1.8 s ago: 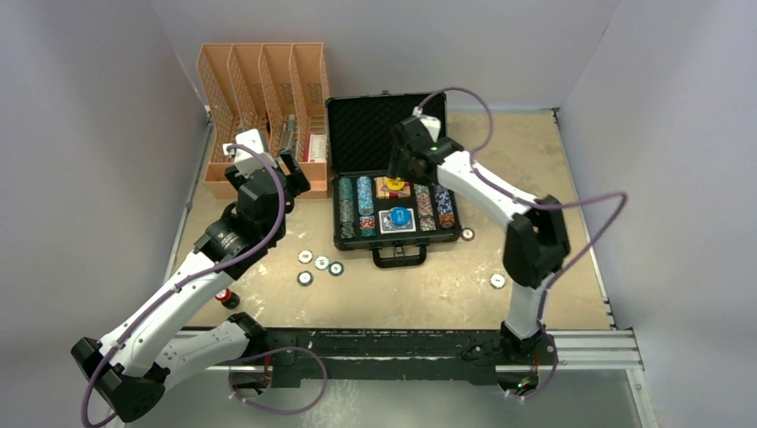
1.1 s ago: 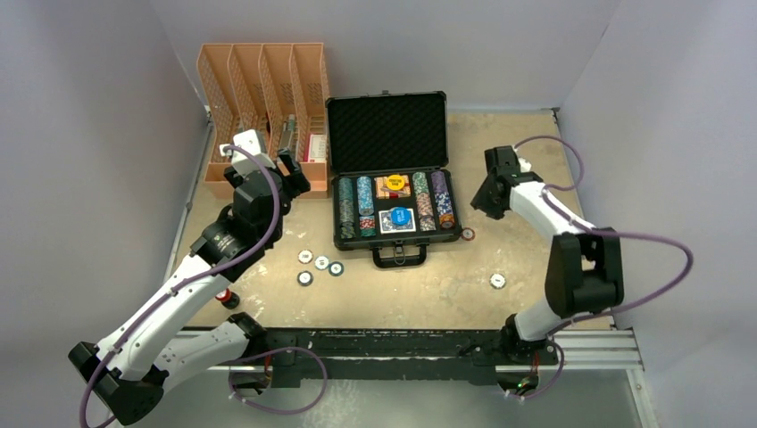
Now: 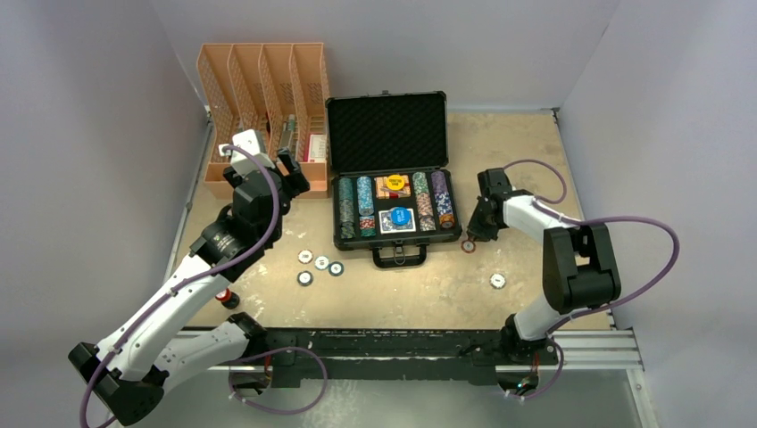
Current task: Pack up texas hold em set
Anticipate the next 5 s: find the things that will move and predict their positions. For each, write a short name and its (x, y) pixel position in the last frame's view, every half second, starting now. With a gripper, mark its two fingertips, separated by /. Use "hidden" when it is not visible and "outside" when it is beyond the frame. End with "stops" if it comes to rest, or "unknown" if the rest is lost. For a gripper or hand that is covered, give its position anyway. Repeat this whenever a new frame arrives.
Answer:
red poker chip: (468, 246) (468, 248) (468, 250) (467, 253) (465, 253) (457, 248) (444, 239) (438, 235) (433, 230) hidden hidden
robot's left gripper: (264, 173)/(296, 162) (262, 172)/(294, 162) (260, 172)/(292, 161) (260, 172)/(292, 161) (310, 174)/(339, 172) (387, 223)/(409, 223) (421, 245)/(436, 248) (433, 235)/(439, 236) (434, 234)/(435, 234) (446, 219)/(447, 221) (447, 225)/(448, 227)
robot's right gripper: (470, 237)/(474, 238) (461, 245)/(476, 250) (462, 246)/(476, 251) (461, 247)/(473, 251) (462, 247)/(473, 252) (455, 246)/(465, 252) (441, 229)/(450, 236) (435, 225)/(443, 232) (433, 222)/(448, 233) (478, 188)/(490, 204) (482, 206)/(492, 221)

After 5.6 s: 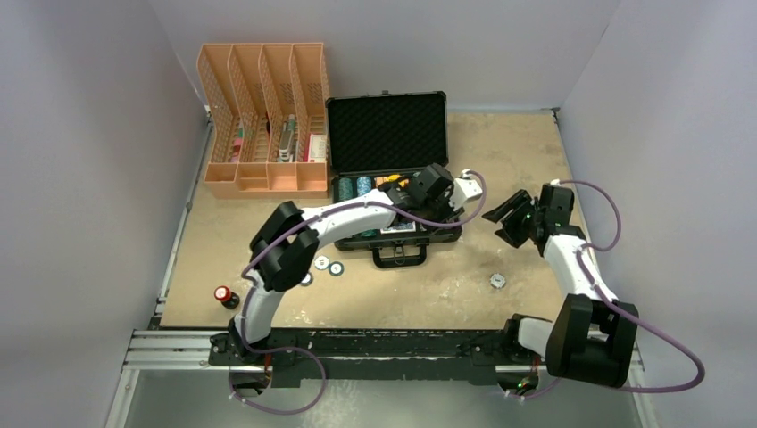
white poker chip: (498, 280) (498, 280) (498, 280) (495, 277) (486, 259) (477, 242) (466, 228) (456, 213) (455, 213) hidden hidden
robot's left gripper: (440, 217)/(445, 226) (417, 193)/(431, 201) (408, 195)/(423, 203) (403, 189)/(421, 197) (405, 198)/(427, 205) (423, 216)/(442, 220) (443, 219)/(457, 223) (447, 211)/(459, 215) (455, 210)/(456, 210) (442, 221)/(443, 222) (430, 227)/(431, 229)
robot's right gripper: (485, 215)/(496, 230) (497, 232)/(514, 252) (494, 260)/(510, 281) (486, 271)/(496, 283) (476, 259)/(483, 267) (474, 231)/(481, 239) (458, 207)/(464, 215) (454, 206)/(459, 214) (453, 207)/(457, 215) (469, 169)/(488, 181) (479, 194)/(498, 205)

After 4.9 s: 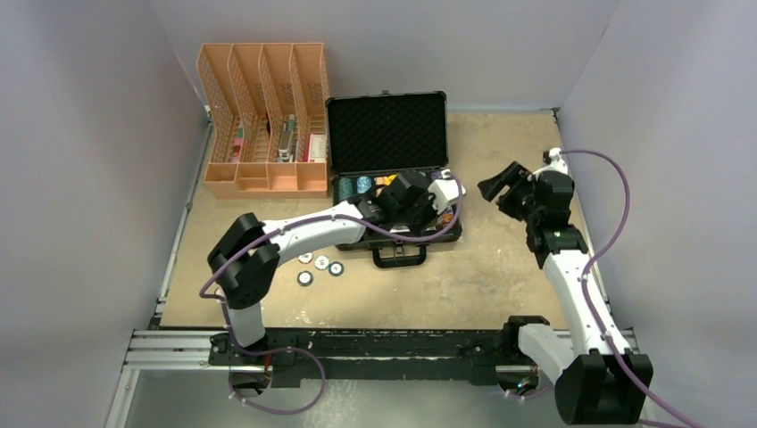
robot's left gripper: (435, 221)/(436, 223) (425, 228)/(426, 230) (426, 217)/(430, 224) (428, 220)/(431, 223) (430, 224)/(431, 225) (421, 219)/(425, 226) (414, 213)/(421, 227) (397, 194)/(409, 203) (330, 168)/(354, 169) (295, 165)/(324, 162) (291, 169)/(320, 166)
robot's right gripper: (480, 183)/(499, 195) (478, 200)/(496, 212) (475, 206)/(492, 218) (474, 209)/(491, 221) (473, 211)/(490, 223) (472, 211)/(489, 224) (470, 211)/(487, 223) (456, 222)/(464, 225) (426, 218)/(435, 219) (429, 222)/(434, 223) (422, 205)/(432, 207)

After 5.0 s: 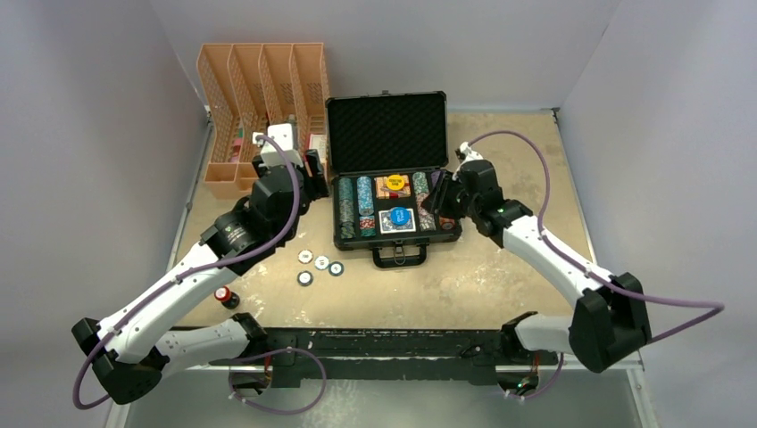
teal poker chip: (336, 268) (336, 268) hidden hidden hidden (368, 291) (368, 291) (368, 291) hidden hidden hidden
robot's left gripper: (291, 169)/(320, 166) (260, 152)/(292, 146) (247, 156)/(280, 148) (249, 161)/(281, 153) (248, 160)/(281, 153) (257, 162)/(289, 156) (258, 162)/(290, 157) (259, 164)/(291, 158) (267, 179)/(298, 173) (296, 216)/(323, 210) (356, 226)/(374, 226)
robot's right gripper: (422, 204)/(431, 206) (340, 241)/(360, 232) (324, 278)/(345, 263) (328, 272)/(344, 261) (329, 268)/(340, 261) (359, 291)/(370, 281) (360, 291)/(370, 282) (361, 293)/(373, 282) (363, 290)/(373, 282) (373, 241)/(385, 238) (378, 214)/(389, 217)

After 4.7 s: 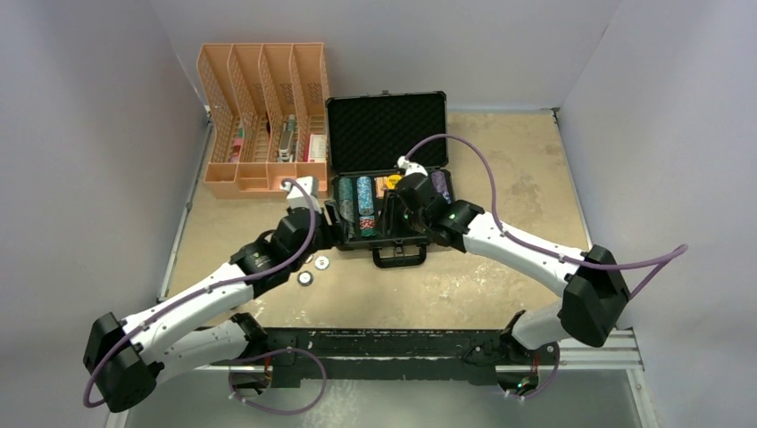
robot's left gripper: (327, 224)/(349, 223) (366, 216)/(381, 217) (373, 214)/(378, 214) (369, 207)/(370, 207) (361, 230)/(362, 232) (369, 233)/(369, 234) (372, 231)/(372, 233) (370, 239)/(370, 240) (364, 229)/(365, 232) (367, 218)/(370, 228) (332, 153)/(355, 163)
robot's right gripper: (377, 226)/(389, 225) (378, 211)/(387, 216) (373, 209)/(381, 214) (384, 198)/(398, 205) (433, 188)/(448, 195) (439, 195)/(454, 202) (439, 197)/(454, 204) (438, 200)/(453, 207) (438, 200)/(453, 207) (438, 201)/(453, 208) (414, 201)/(430, 203)

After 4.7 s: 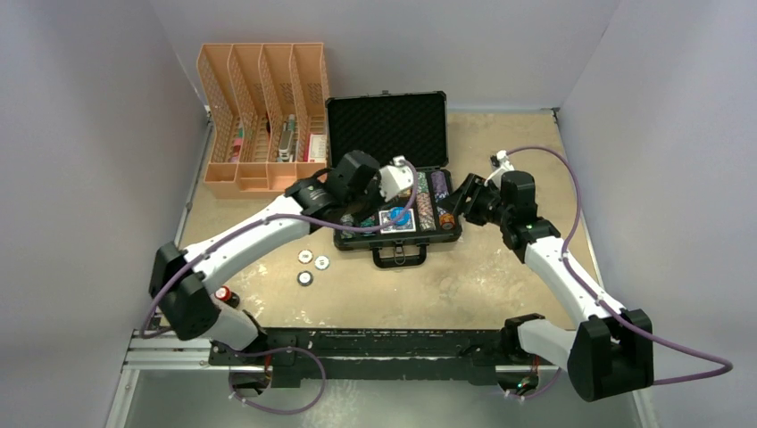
dark grey poker chip: (305, 278) (305, 278) hidden hidden hidden hidden hidden hidden hidden (360, 179) (360, 179)
robot's left gripper: (368, 195)/(374, 206) (289, 133)/(325, 133) (255, 139)/(296, 134) (259, 150)/(299, 147) (259, 151)/(299, 149) (265, 180)/(300, 171) (296, 203)/(325, 197) (344, 202)/(367, 203) (359, 192)/(379, 194) (369, 182)/(375, 182) (369, 181)/(371, 182)
robot's right gripper: (439, 202)/(453, 207) (370, 218)/(388, 214) (290, 276)/(311, 257) (297, 282)/(314, 265) (298, 277)/(308, 269) (317, 242)/(328, 236) (361, 195)/(371, 197) (368, 179)/(378, 183) (370, 173)/(380, 178) (365, 174)/(374, 179) (371, 173)/(387, 175)

